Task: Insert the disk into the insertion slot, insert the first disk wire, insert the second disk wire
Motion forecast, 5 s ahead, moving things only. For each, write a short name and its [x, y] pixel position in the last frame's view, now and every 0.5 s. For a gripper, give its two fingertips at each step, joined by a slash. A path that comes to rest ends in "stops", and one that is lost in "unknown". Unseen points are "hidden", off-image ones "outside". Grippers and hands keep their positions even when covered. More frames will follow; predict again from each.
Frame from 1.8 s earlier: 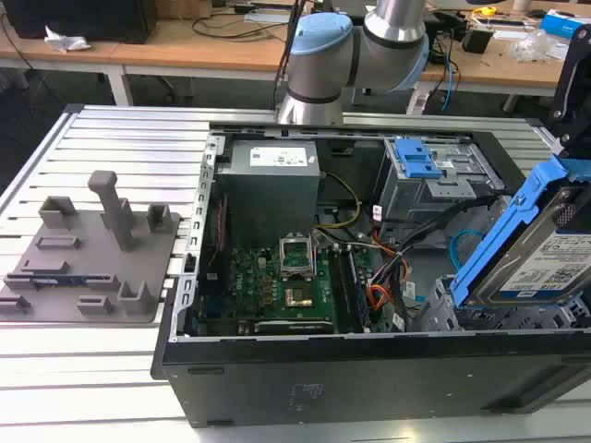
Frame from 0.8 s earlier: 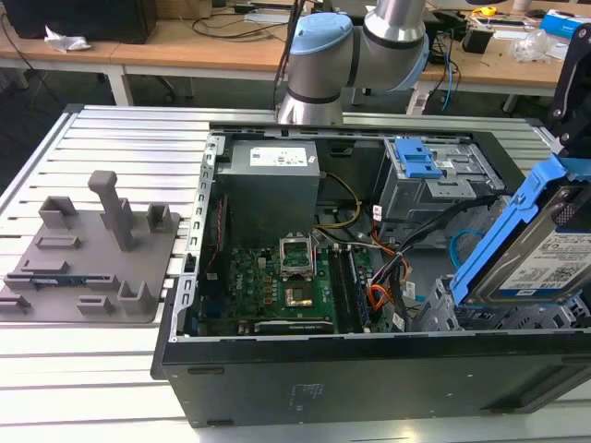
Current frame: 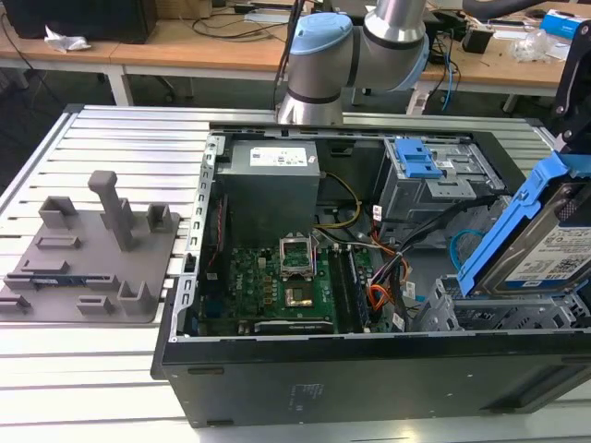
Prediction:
hard disk in blue caddy: [553, 230] [553, 230] [553, 230] [550, 225] [547, 220] [543, 216] [538, 217] [535, 217] stops
gripper: [551, 187]/[570, 214] [550, 187]/[569, 215] [549, 187]/[568, 214] [541, 176]/[558, 202] [542, 176]/[560, 201] [540, 175]/[557, 199] [536, 176]/[552, 200] [531, 176]/[547, 200] stops

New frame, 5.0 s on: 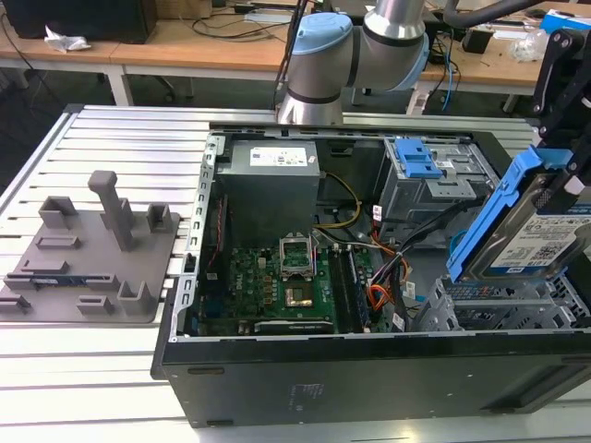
hard disk in blue caddy: [532, 219] [533, 220] [533, 221] [534, 222] [533, 224] [532, 225] [531, 227] [530, 229] [529, 231] [526, 234] [524, 239]
gripper: [529, 179]/[545, 203] [530, 179]/[546, 204] [531, 181]/[548, 205] [531, 182]/[547, 206] [530, 184]/[546, 208] [529, 186]/[545, 210] [528, 187]/[544, 211] [527, 190]/[543, 214] [526, 192]/[541, 217] [524, 195]/[540, 219] [523, 198]/[538, 223]

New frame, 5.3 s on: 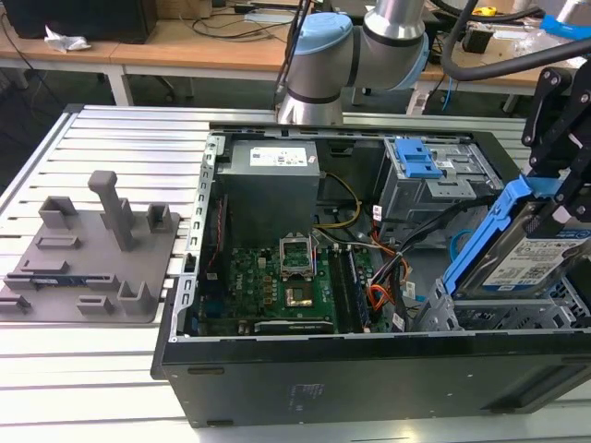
hard disk in blue caddy: [523, 242] [513, 258] [502, 275] [492, 292] [482, 308] stops
gripper: [521, 202]/[536, 226] [516, 210]/[530, 234] [510, 219]/[523, 243] [501, 230]/[513, 254] [496, 219]/[520, 266] [496, 219]/[521, 265] [496, 219]/[521, 265] [496, 218]/[521, 264] [496, 223]/[525, 265] [516, 226]/[547, 267] [502, 205]/[531, 239]

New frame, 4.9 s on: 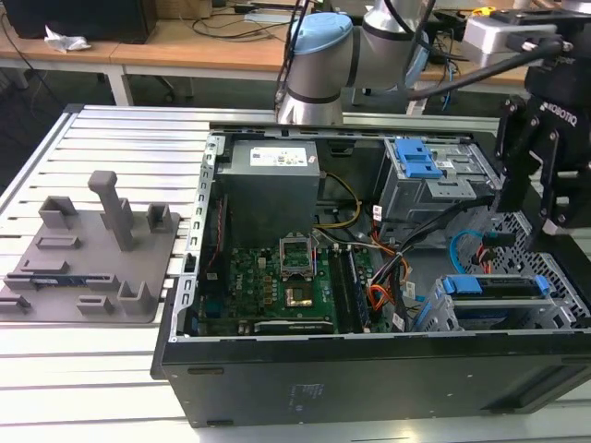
gripper: [504, 208]/[533, 243] [498, 194]/[525, 225] [504, 205]/[531, 232] [512, 210]/[538, 237] [516, 211]/[545, 234] [506, 208]/[533, 230] [498, 208]/[523, 228] [499, 214]/[516, 229] [499, 219]/[513, 232] [496, 225]/[510, 238] [495, 226]/[508, 239]

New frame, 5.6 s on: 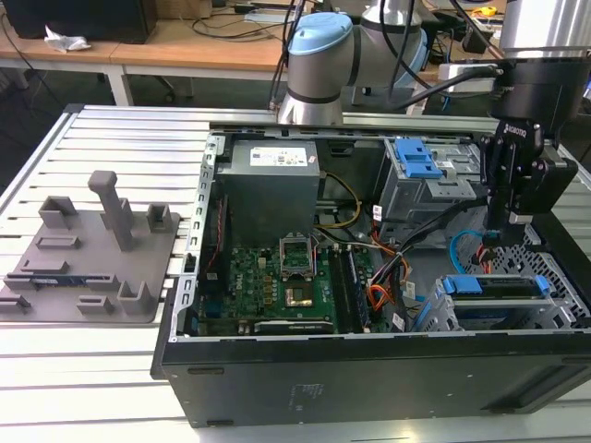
gripper: [494, 227]/[507, 239] [494, 227]/[507, 239] [494, 228]/[507, 240] [494, 228]/[507, 240] [492, 227]/[505, 239] [494, 230]/[503, 238] [497, 233]/[500, 235] [497, 233]/[500, 236] [494, 233]/[497, 236] [502, 237]/[505, 240] [503, 237]/[506, 240]

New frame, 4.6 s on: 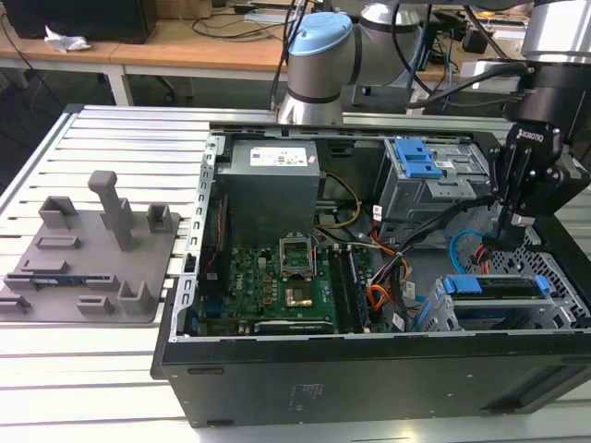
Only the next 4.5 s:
gripper: [503, 238]/[506, 241] [503, 236]/[506, 239] [504, 238]/[507, 241] [505, 242]/[508, 246] [506, 243]/[509, 247] [508, 242]/[511, 246] [510, 243]/[512, 247] [513, 244]/[516, 249] stops

